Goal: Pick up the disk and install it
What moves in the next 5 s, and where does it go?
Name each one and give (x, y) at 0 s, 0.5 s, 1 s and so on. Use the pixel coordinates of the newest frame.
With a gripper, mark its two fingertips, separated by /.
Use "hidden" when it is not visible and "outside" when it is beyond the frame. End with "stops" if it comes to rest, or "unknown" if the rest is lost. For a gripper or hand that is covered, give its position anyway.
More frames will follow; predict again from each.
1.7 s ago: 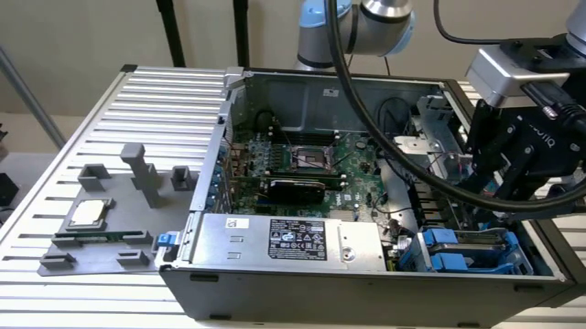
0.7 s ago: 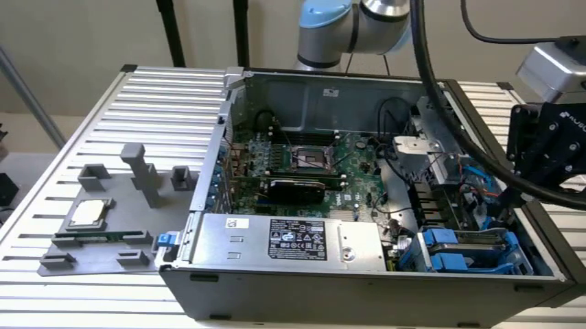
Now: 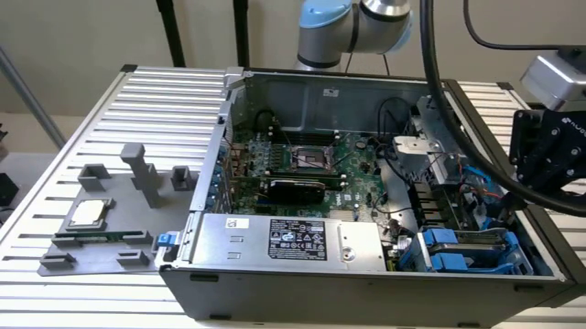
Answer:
black drive cable connector: (501, 218) (497, 217) (492, 216) (487, 215) (482, 215) (476, 215) (482, 222) (487, 226) (490, 228) stops
gripper: (516, 201)/(516, 201) (510, 204)/(510, 204) (503, 204)/(503, 204) (485, 174)/(522, 225) (479, 171)/(518, 227) (478, 174)/(517, 230) (484, 183)/(525, 243) (489, 191)/(532, 254) (492, 188)/(534, 252) (497, 187)/(538, 252) (498, 188)/(540, 253)

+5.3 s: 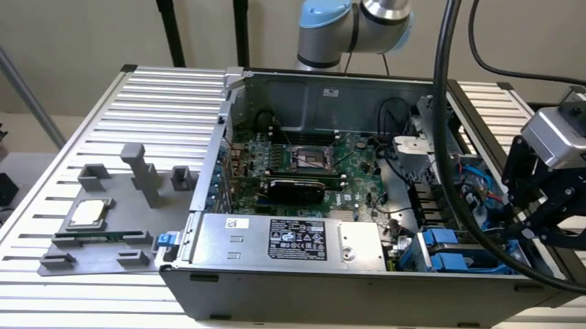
black drive cable connector: (493, 227) (492, 227) (490, 227) (489, 226) (487, 225) (481, 225) (477, 226) (476, 226) stops
gripper: (498, 189)/(540, 253) (497, 189)/(538, 253) (507, 221)/(511, 227) (508, 224)/(508, 224) (505, 223)/(505, 223) (495, 222)/(495, 222) (491, 222)/(491, 222) (489, 223)/(489, 223) (488, 224)/(488, 224) stops

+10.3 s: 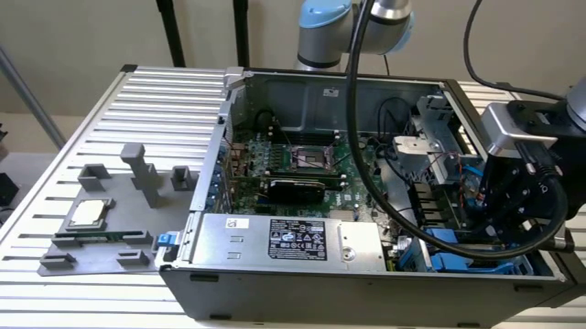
black drive cable connector: (471, 228) (478, 223) (486, 218) (494, 213) (497, 211) (493, 210) (491, 209) (488, 209) (486, 209) (483, 209) (480, 210)
gripper: (483, 230)/(483, 230) (479, 194)/(504, 256) (486, 185)/(514, 247) (495, 173)/(526, 237) (501, 166)/(533, 230) (496, 166)/(528, 228) (490, 168)/(521, 228) (489, 172)/(521, 231) (486, 175)/(519, 233) (491, 205)/(494, 210) (490, 207)/(490, 207)

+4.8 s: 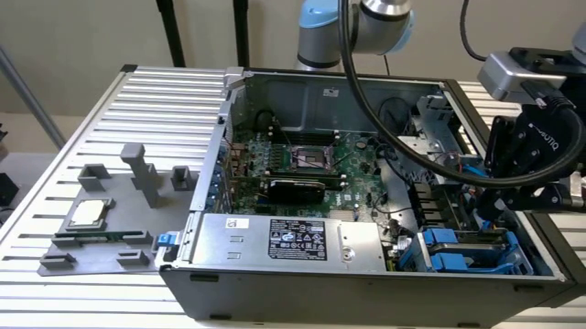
black drive cable connector: (482, 209) (478, 210) (475, 212) (473, 214) (472, 217) (471, 220) (469, 223) (468, 225) (467, 226) stops
gripper: (491, 207)/(491, 207) (484, 207)/(484, 207) (477, 208)/(477, 208) (477, 211)/(477, 211) (477, 214)/(477, 214) (477, 218)/(477, 218) (478, 222)/(478, 222) (479, 224)/(479, 224) (479, 226)/(479, 226) (477, 226)/(477, 226) (473, 226)/(473, 226)

